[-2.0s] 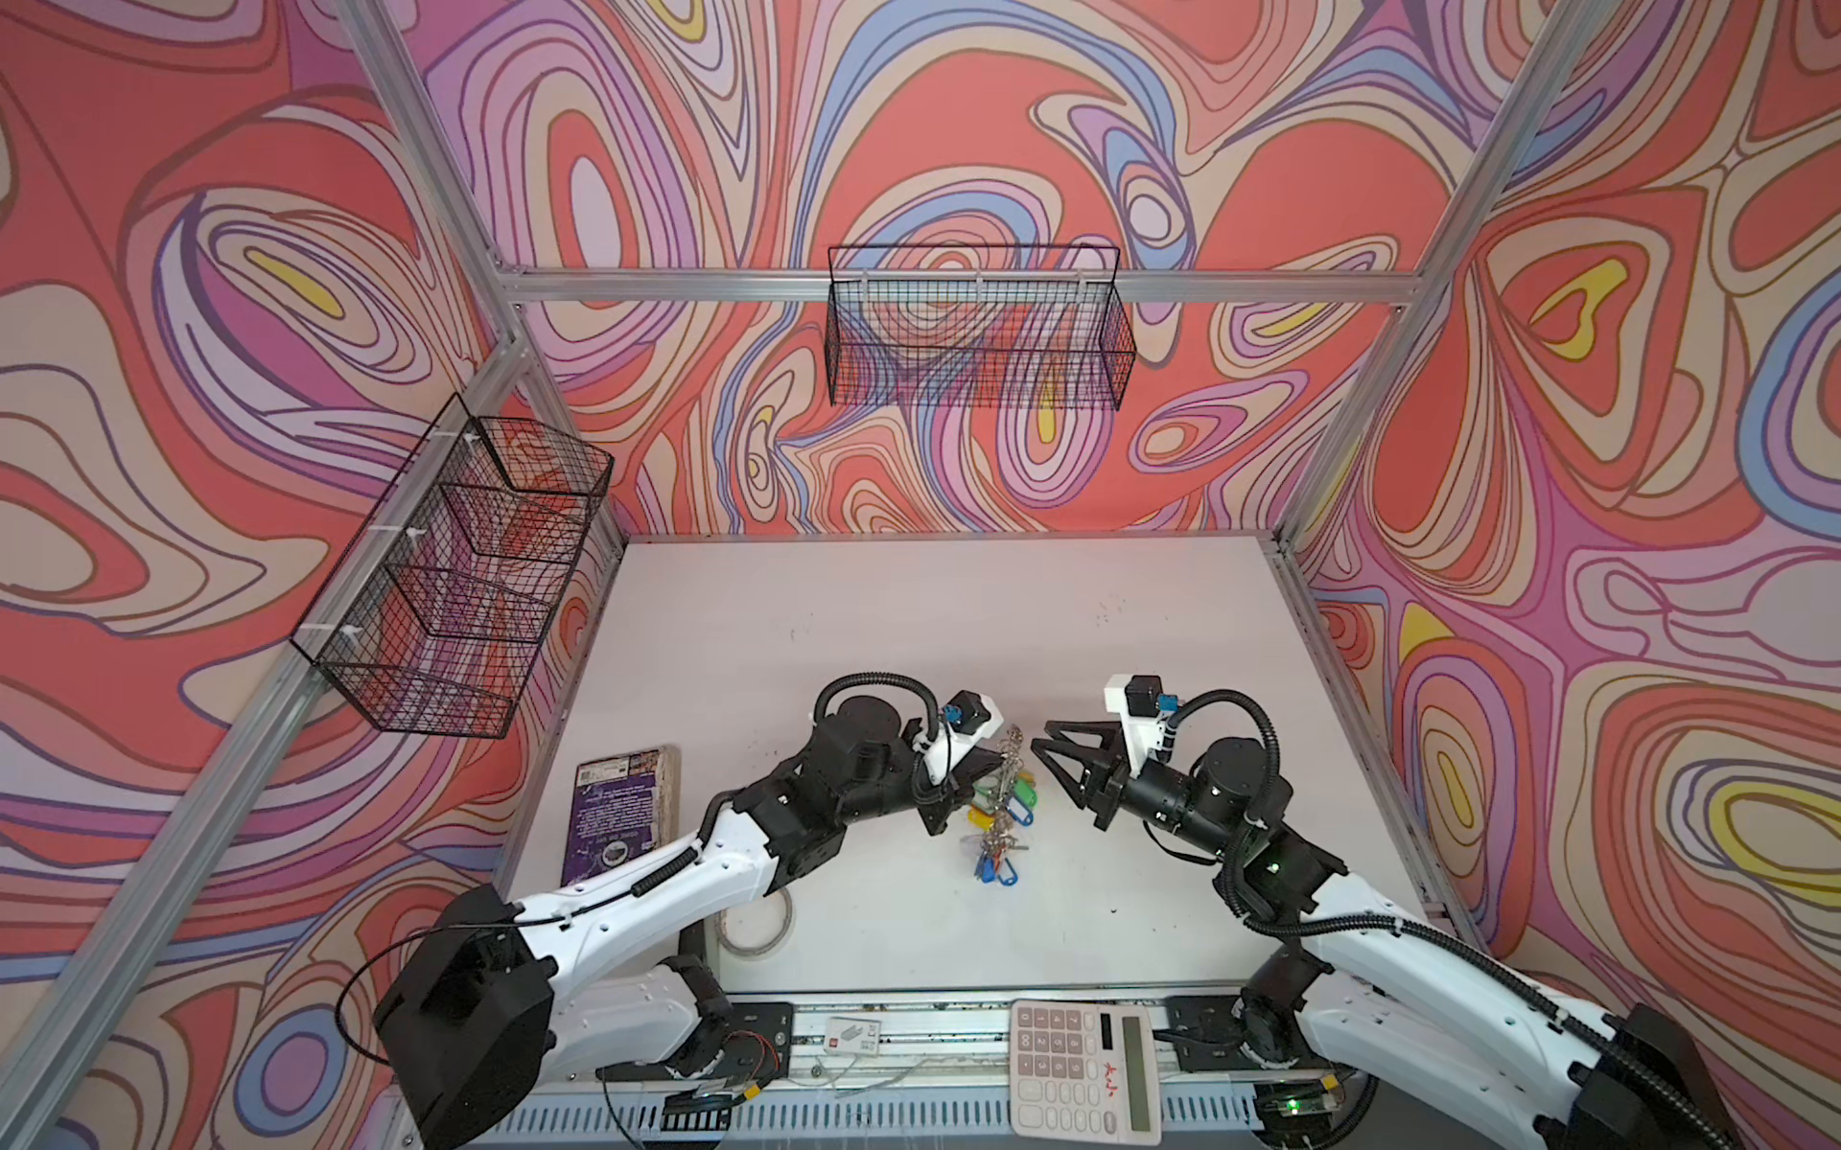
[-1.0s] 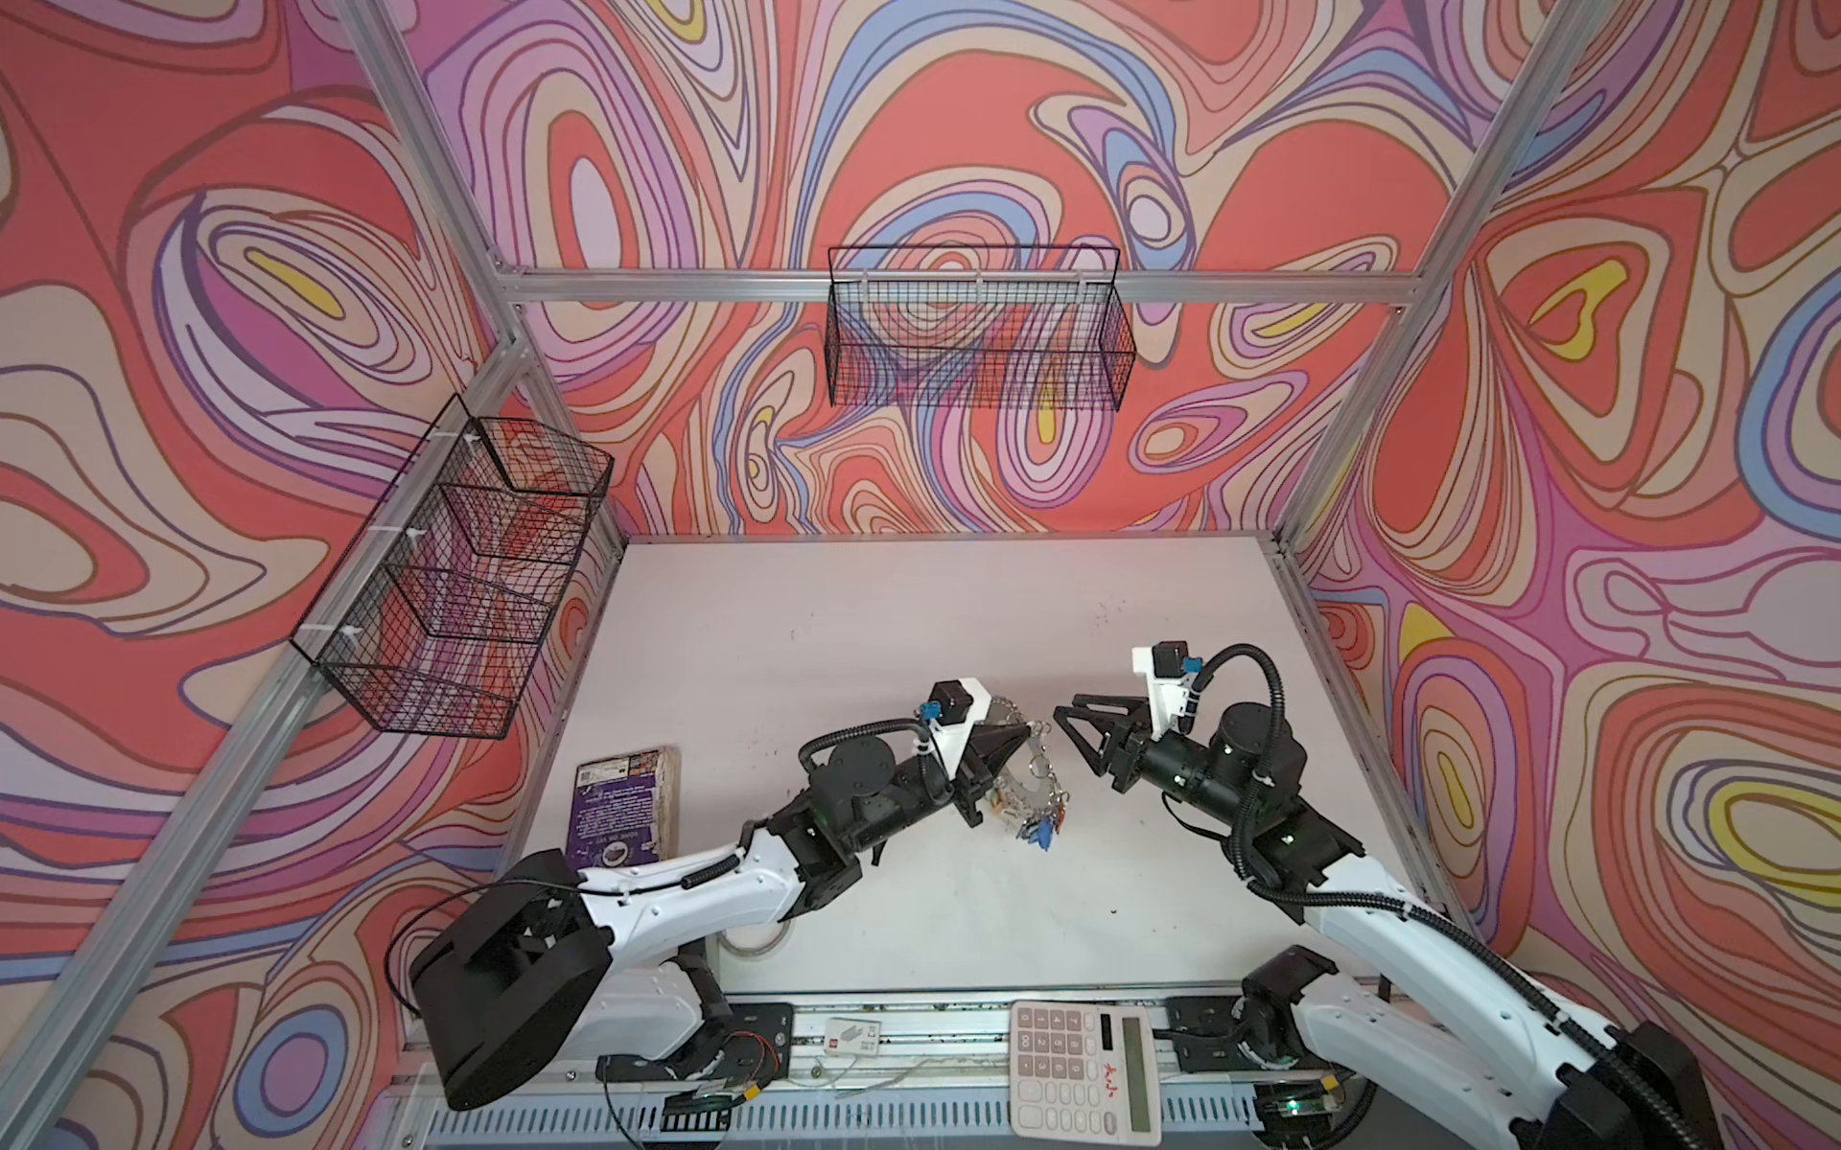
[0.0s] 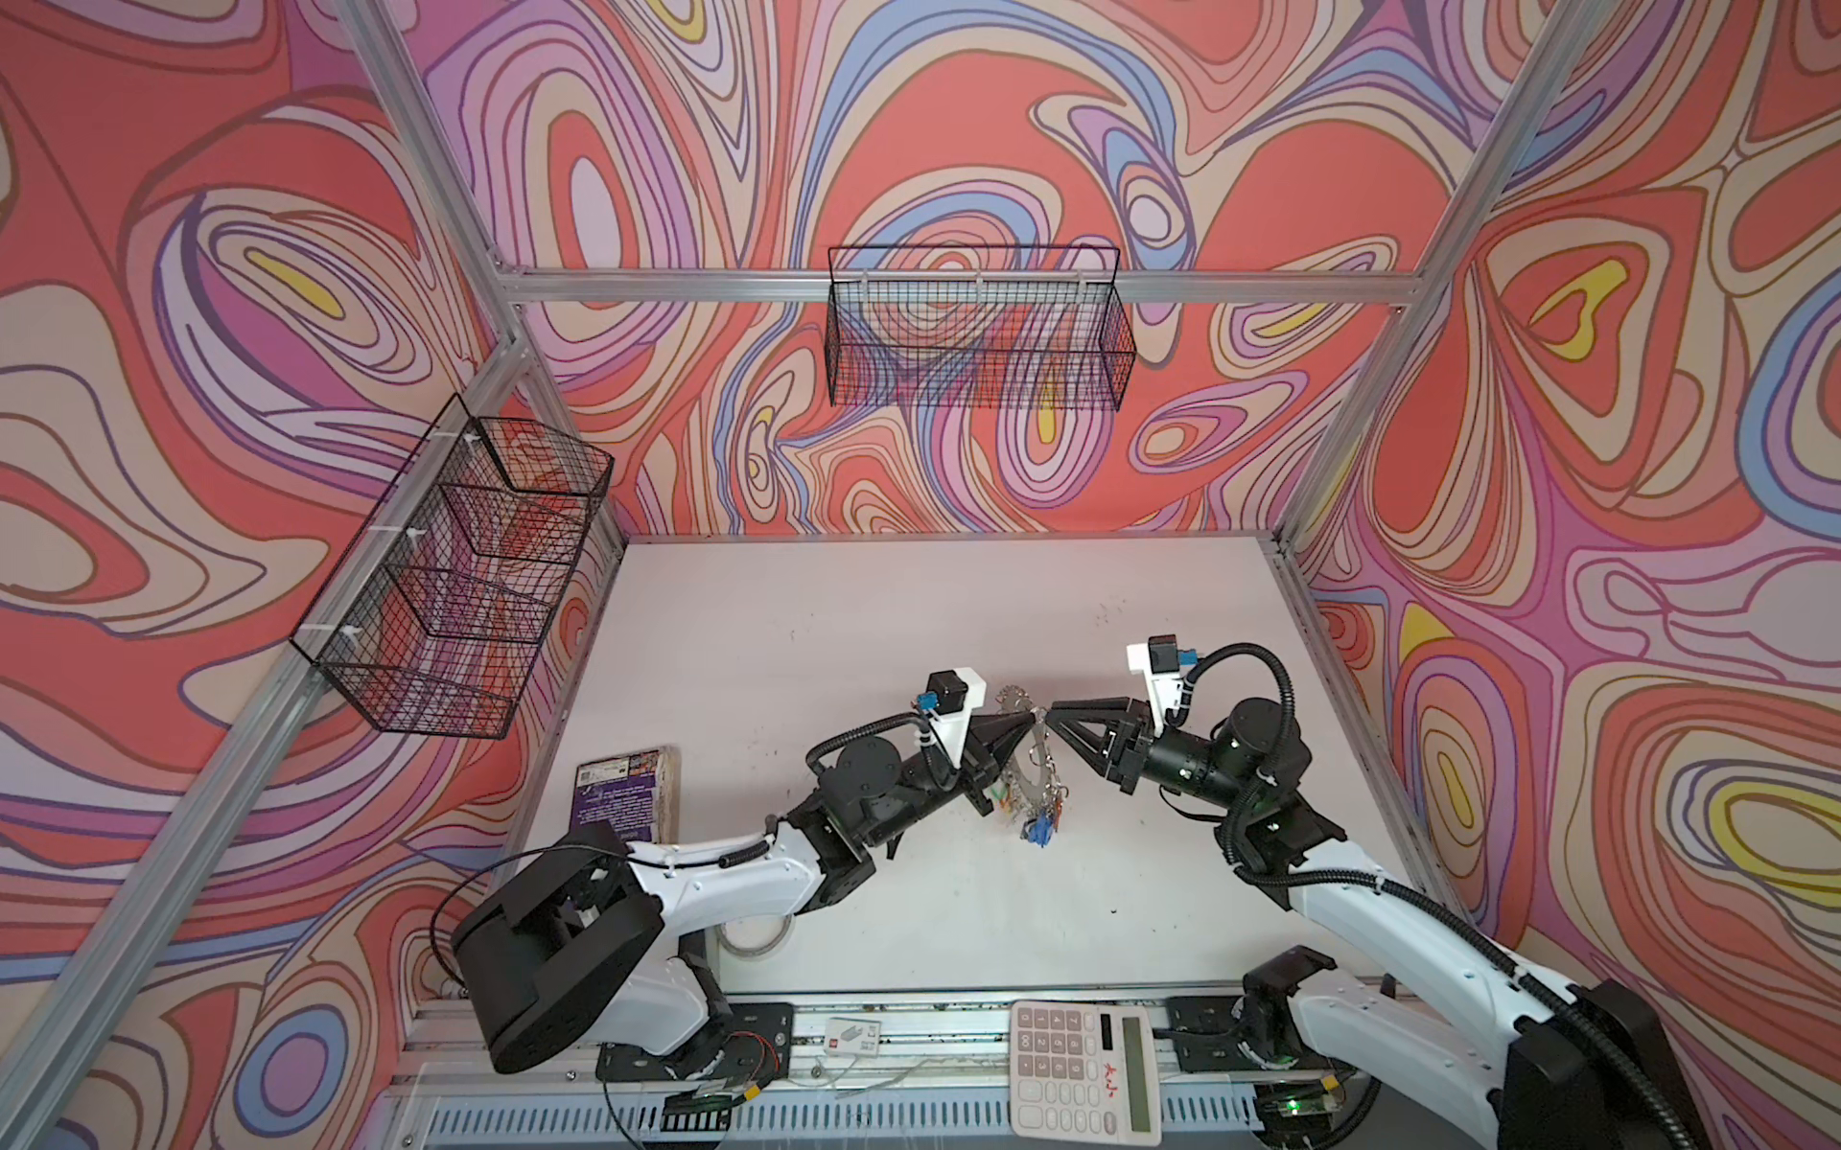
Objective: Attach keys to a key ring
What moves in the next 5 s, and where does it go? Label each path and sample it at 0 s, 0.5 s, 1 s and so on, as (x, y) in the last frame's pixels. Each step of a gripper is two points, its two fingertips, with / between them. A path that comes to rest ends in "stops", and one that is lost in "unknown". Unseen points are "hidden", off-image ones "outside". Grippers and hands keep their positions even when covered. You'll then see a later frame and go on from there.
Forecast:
metal key ring disc with colorful keys: (1027, 762) (1024, 759) (1022, 763) (1025, 765) (1025, 767) (1023, 766) (1023, 764) (1027, 765) (1027, 777) (1013, 795) (1005, 808)
robot's left gripper: (1033, 717)/(1033, 718) (1031, 718)/(1032, 718) (1031, 720)/(1032, 721) (1036, 722)/(1036, 722) (1031, 723)/(1031, 723) (1023, 717)/(1023, 717) (1030, 726)/(1031, 727) (1029, 723)/(1030, 724) (1016, 728)/(1021, 734) (986, 736)/(995, 753) (993, 757)/(994, 785)
robot's right gripper: (1048, 715)/(1052, 708) (1049, 721)/(1049, 720) (1044, 724)/(1044, 724) (1035, 727)/(1036, 725) (1073, 711)/(1088, 708) (1059, 709)/(1066, 695) (1035, 728)/(1036, 720) (1036, 722)/(1036, 722) (1037, 729)/(1037, 729) (1028, 745)/(1029, 745) (1019, 763)/(1019, 763)

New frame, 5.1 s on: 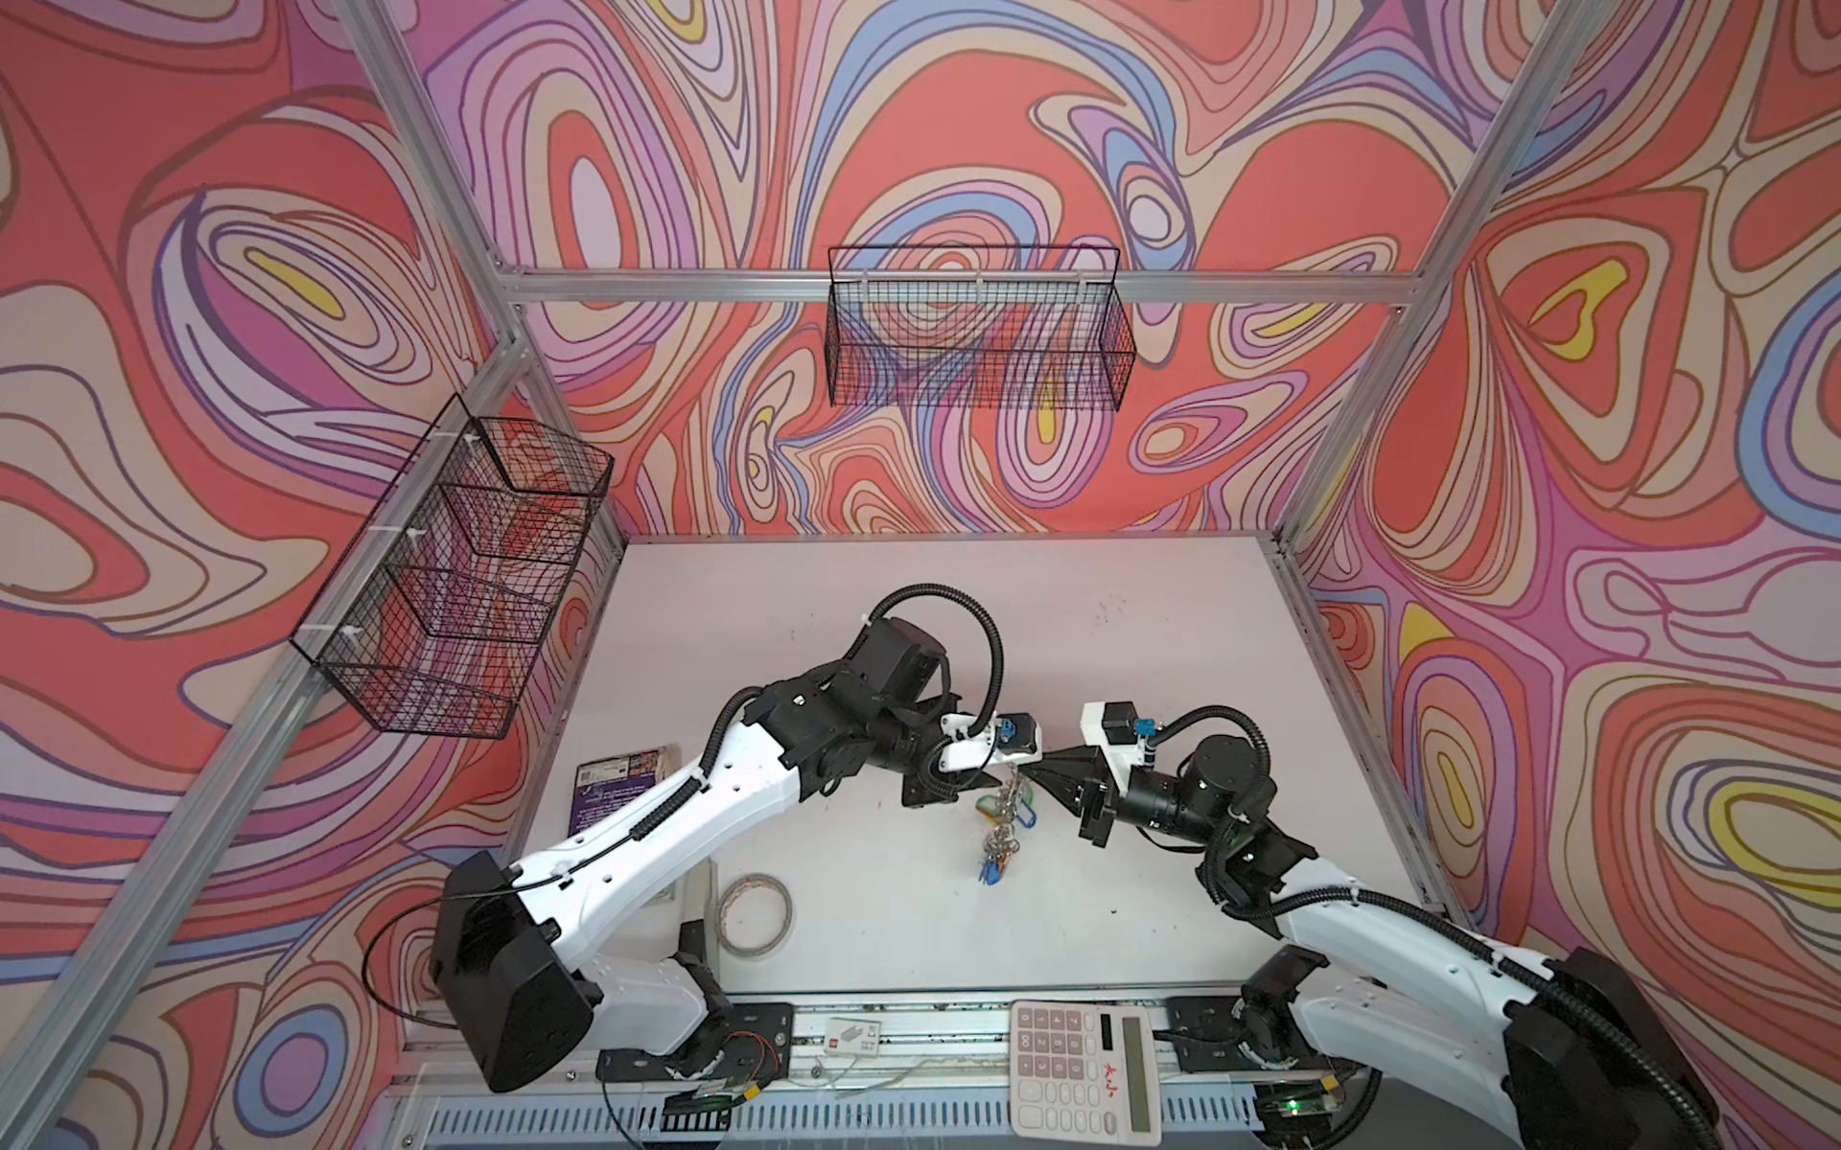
metal key ring disc with colorful keys: (1004, 811) (1004, 811) (1004, 811) (1004, 811) (1004, 811) (1004, 811) (1004, 808) (1007, 794) (1020, 780) stops
robot's left gripper: (998, 758)/(997, 783) (1008, 764)/(1007, 785) (999, 747)/(998, 771) (1008, 753)/(1007, 774) (1010, 760)/(1009, 777) (1012, 766)/(1012, 776) (1012, 769)/(1012, 770) (1011, 751)/(1011, 752) (1023, 734)/(1023, 735) stops
robot's right gripper: (1019, 763)/(1019, 763) (1019, 763)/(1019, 763) (1019, 763)/(1019, 763) (1019, 764)/(1019, 763) (1019, 764)/(1019, 764) (1018, 765)/(1018, 765) (1025, 763)/(1032, 744) (1042, 745)/(1075, 702) (1039, 712)/(1069, 681) (1051, 696)/(1073, 679) (1038, 703)/(1045, 694)

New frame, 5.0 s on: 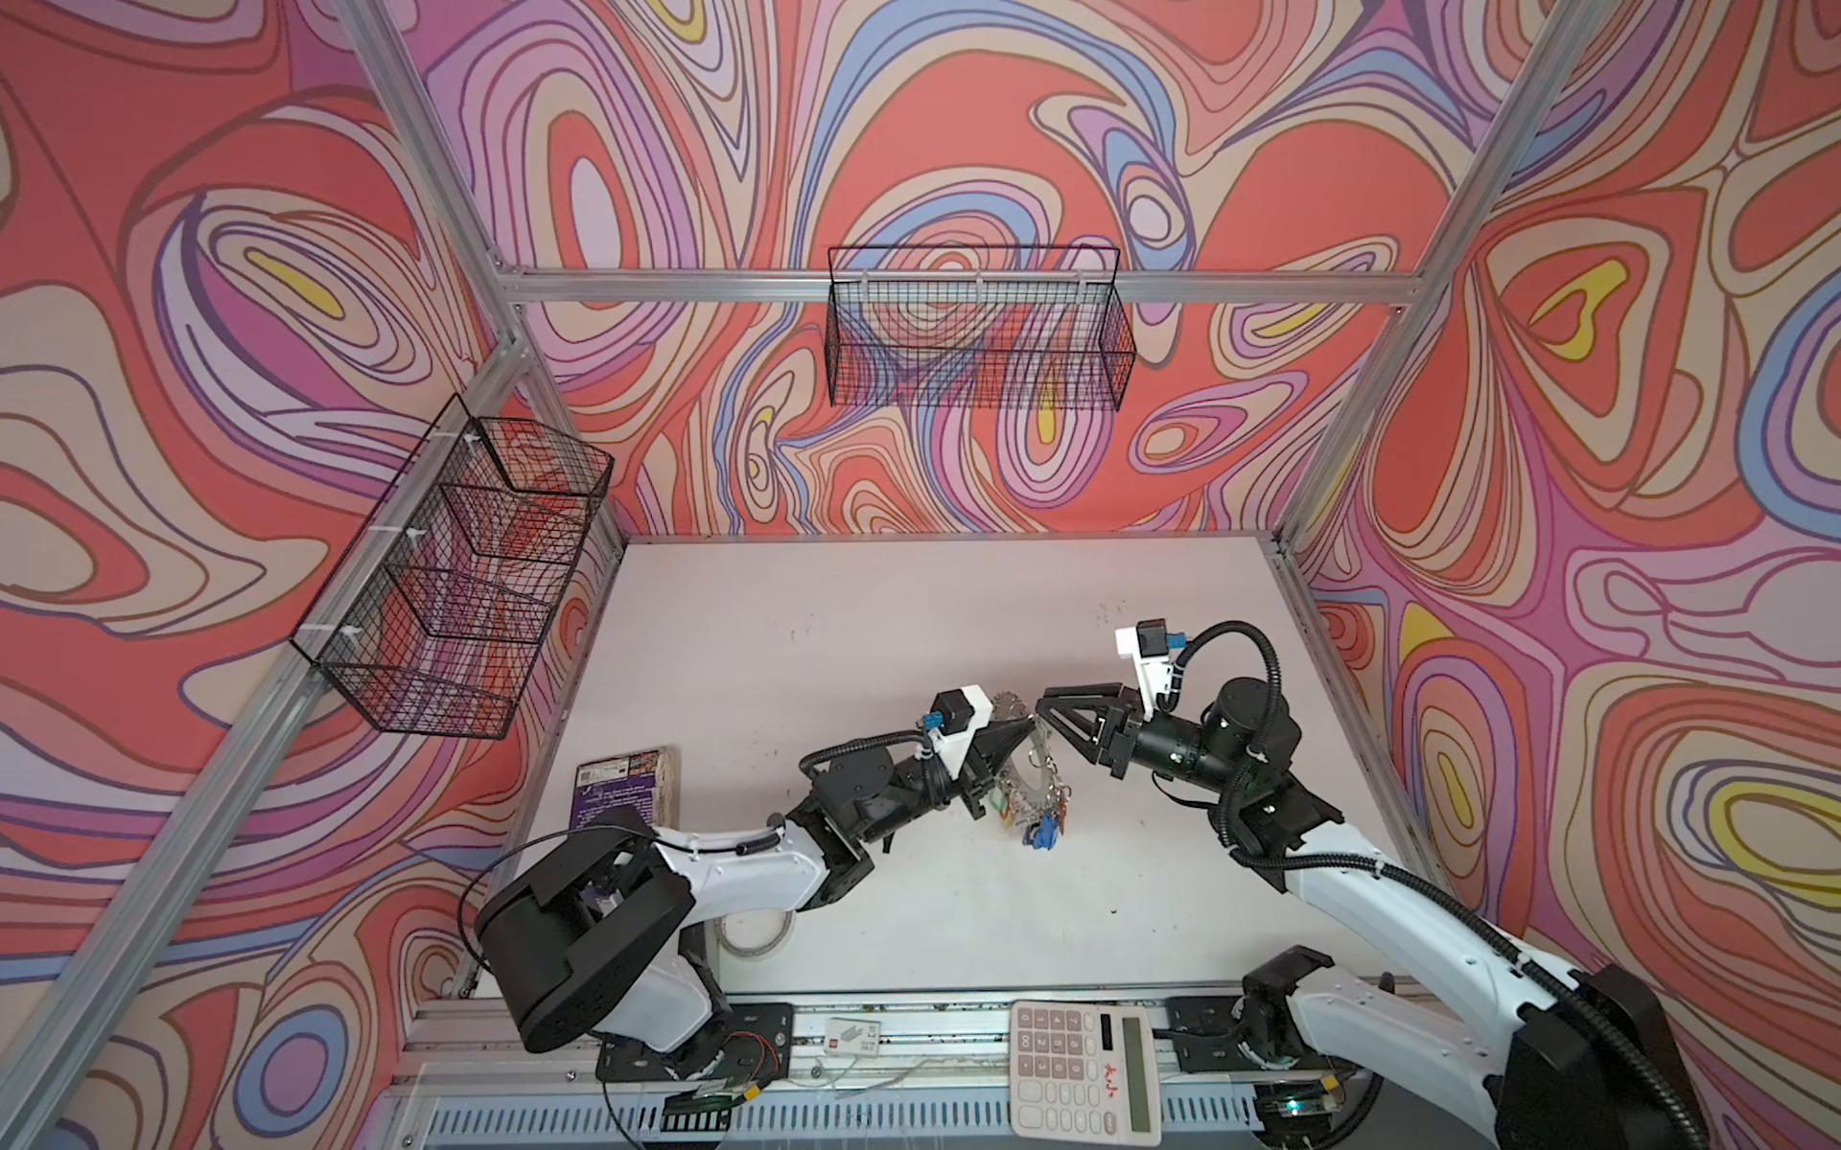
robot's left gripper: (1032, 723)/(1032, 724) (1030, 717)/(1030, 717) (1029, 716)/(1029, 716) (1035, 719)/(1035, 720) (1032, 712)/(1032, 712) (1004, 699)/(1004, 700) stops
robot's right gripper: (1038, 703)/(1045, 694) (1042, 715)/(1042, 715) (1039, 716)/(1039, 716) (1030, 731)/(1033, 728) (1073, 694)/(1107, 687) (1085, 681)/(1110, 661) (1024, 705)/(1029, 686) stops

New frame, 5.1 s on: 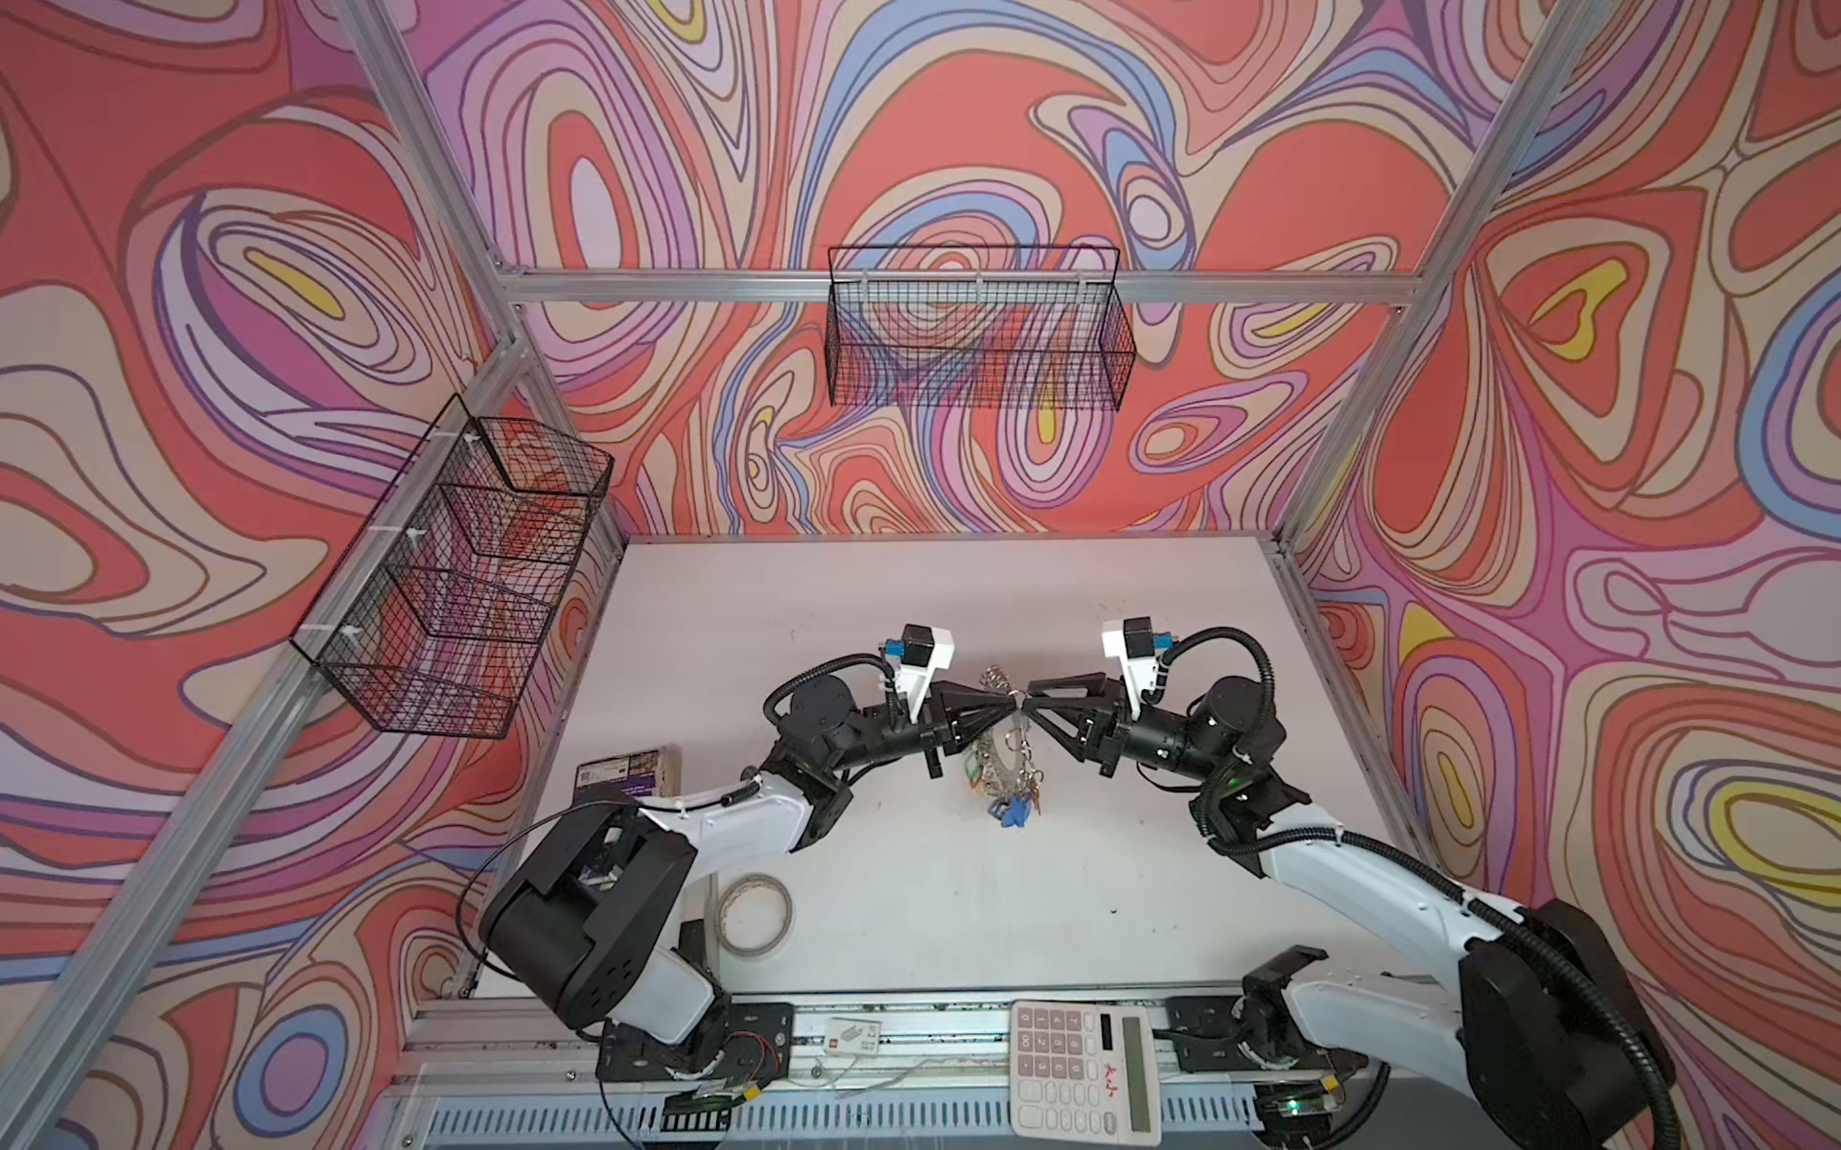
metal key ring disc with colorful keys: (1004, 745) (1009, 753) (1015, 762) (1017, 764) (1015, 755) (1015, 752) (1023, 764) (1018, 752) (1016, 760) (1014, 779) (1005, 792)
robot's left gripper: (1014, 705)/(1014, 705) (1015, 706)/(1015, 706) (1012, 725)/(1012, 726) (1021, 716)/(1021, 717) (1024, 715)/(1024, 716) (1024, 716)/(1024, 716) (1025, 717)/(1025, 717) (1024, 715)/(1025, 715) (1021, 721)/(1021, 721) (999, 723)/(1005, 740) (987, 712)/(990, 742)
robot's right gripper: (1023, 704)/(1028, 689) (1027, 705)/(1030, 689) (1055, 696)/(1057, 680) (1046, 718)/(1044, 708) (1032, 725)/(1030, 714) (1044, 706)/(1043, 691) (1032, 709)/(1031, 700) (1028, 710)/(1028, 710) (1029, 716)/(1029, 716) (1029, 726)/(1029, 725) (1009, 752)/(1009, 752)

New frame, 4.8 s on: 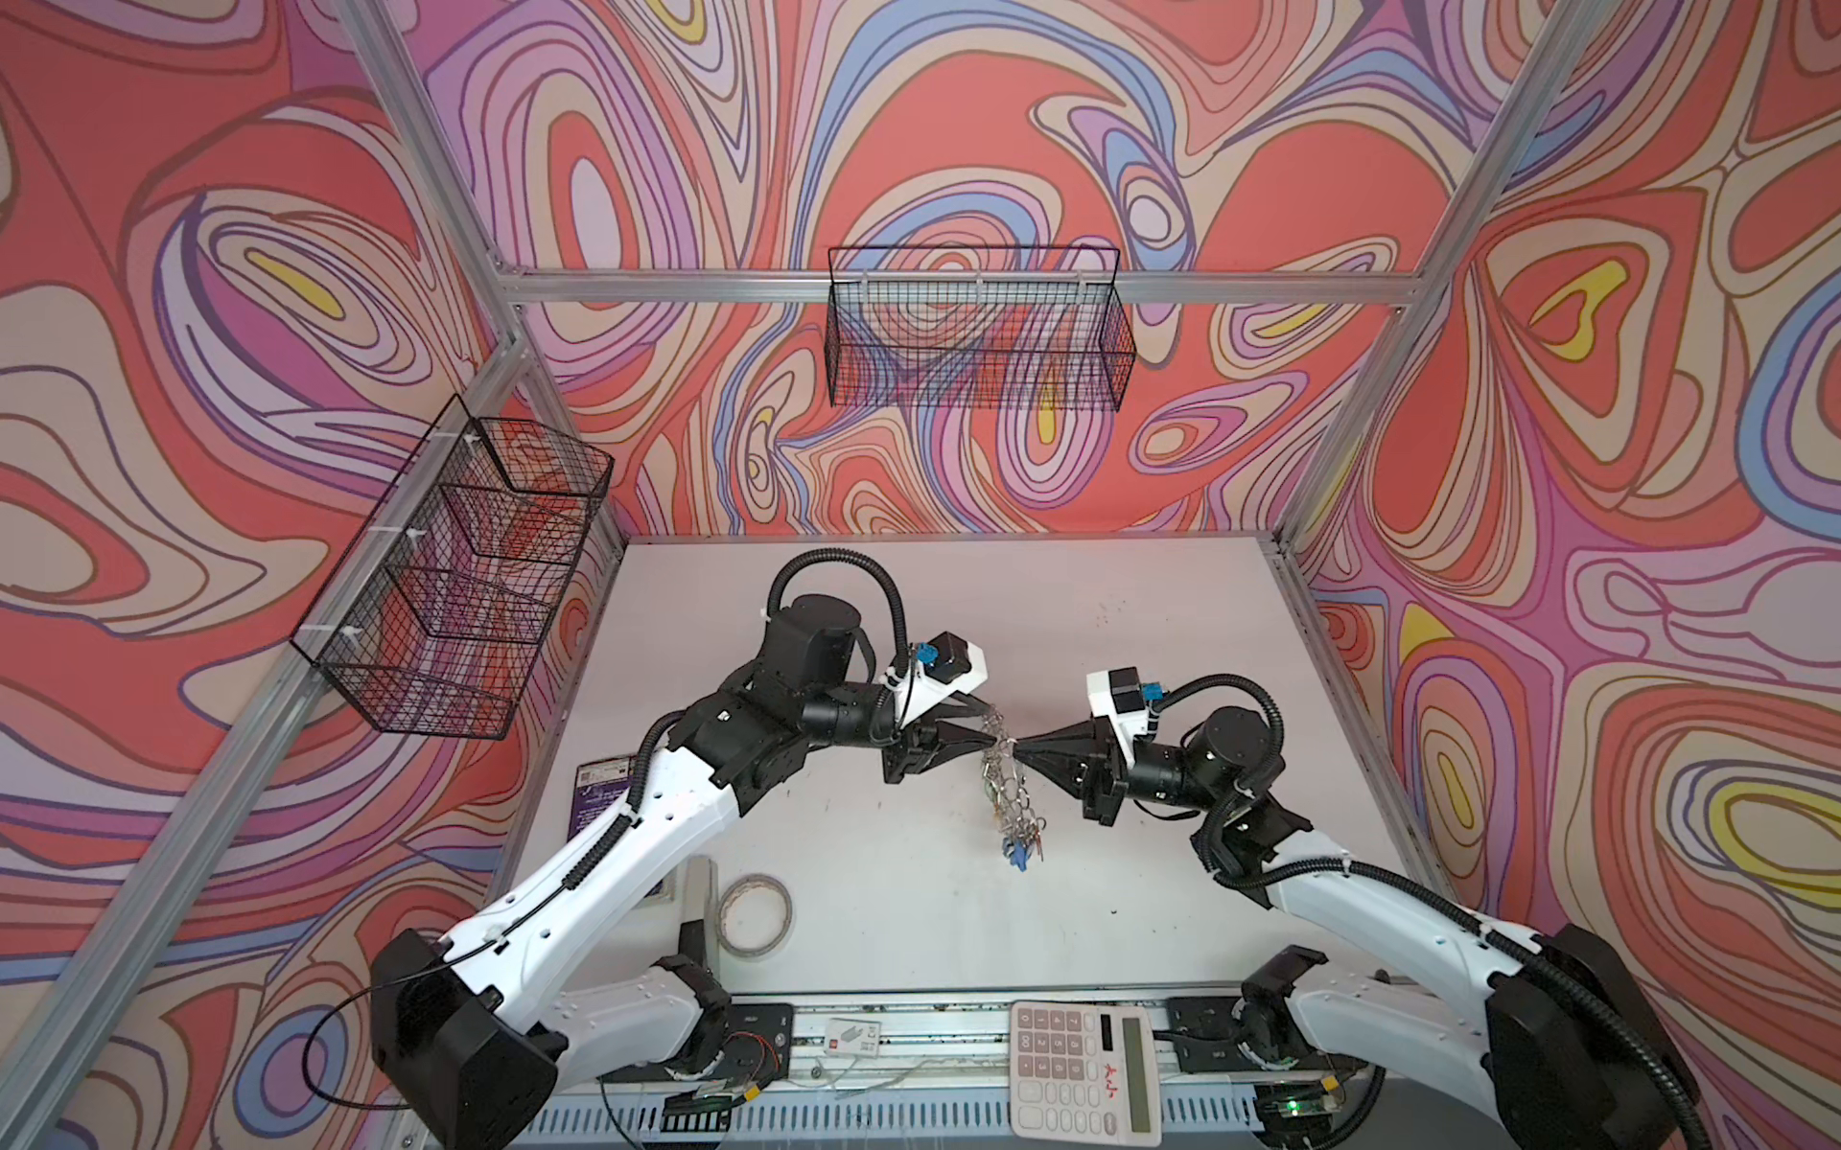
robot's left gripper: (988, 711)/(993, 741) (991, 741)/(991, 770) (995, 743)/(996, 768) (996, 750)/(997, 765) (998, 758)/(999, 759) (998, 766)/(998, 767) (1017, 744)/(1018, 745) (1020, 722)/(1021, 722) (1027, 714)/(1028, 715) (1040, 713)/(1040, 714) (945, 774)/(961, 785)
robot's right gripper: (1014, 749)/(1014, 749) (1007, 752)/(1007, 752) (1005, 752)/(1005, 752) (1004, 754)/(1004, 753) (1003, 755)/(1003, 755) (1029, 728)/(1040, 704) (1036, 714)/(1051, 694) (1030, 717)/(1046, 699) (1048, 702)/(1090, 684) (1081, 683)/(1139, 677) (1072, 691)/(1125, 683)

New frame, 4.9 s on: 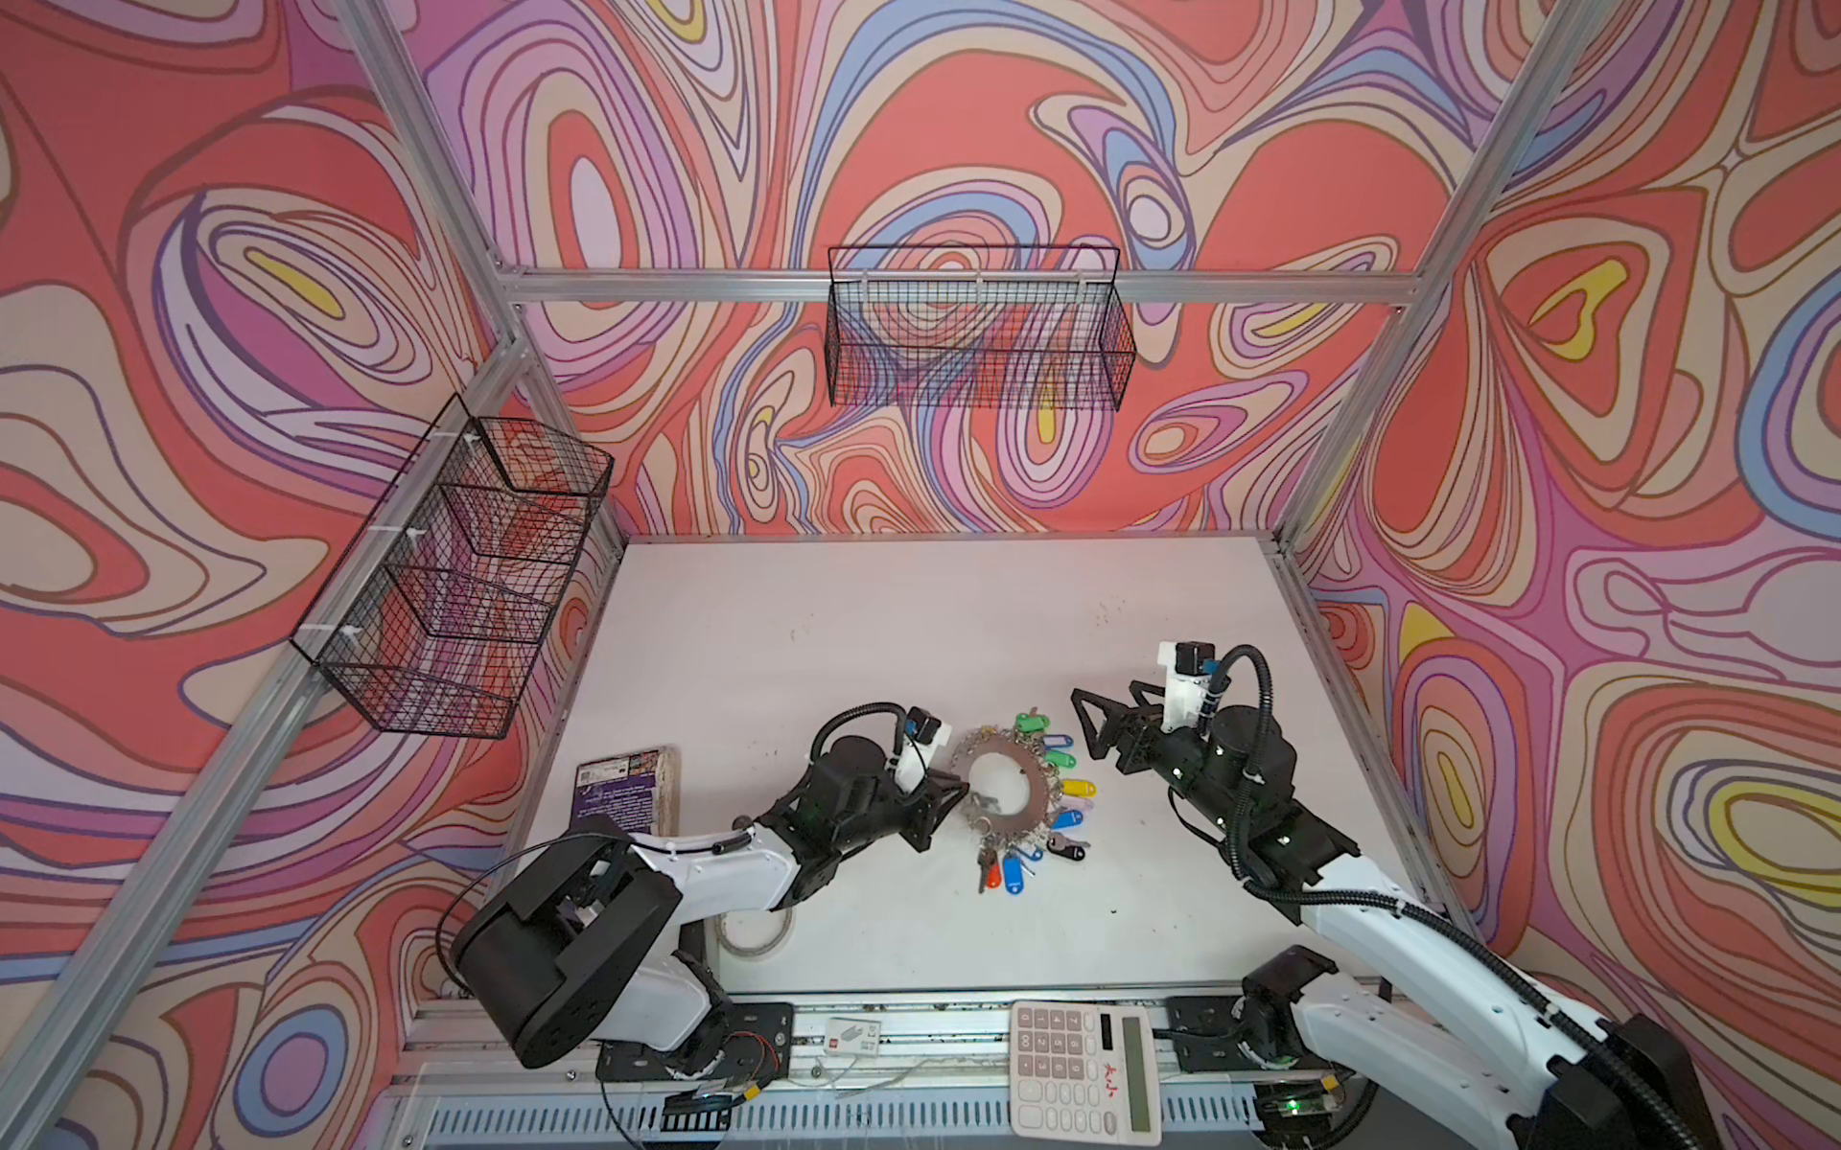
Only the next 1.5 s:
robot's left gripper: (961, 782)/(968, 788) (816, 664)/(892, 669) (675, 724)/(749, 710) (685, 704)/(757, 696)
robot's right gripper: (1075, 692)/(1129, 685) (1143, 638)/(1206, 652) (1207, 695)/(1278, 720) (1168, 651)/(1235, 663)

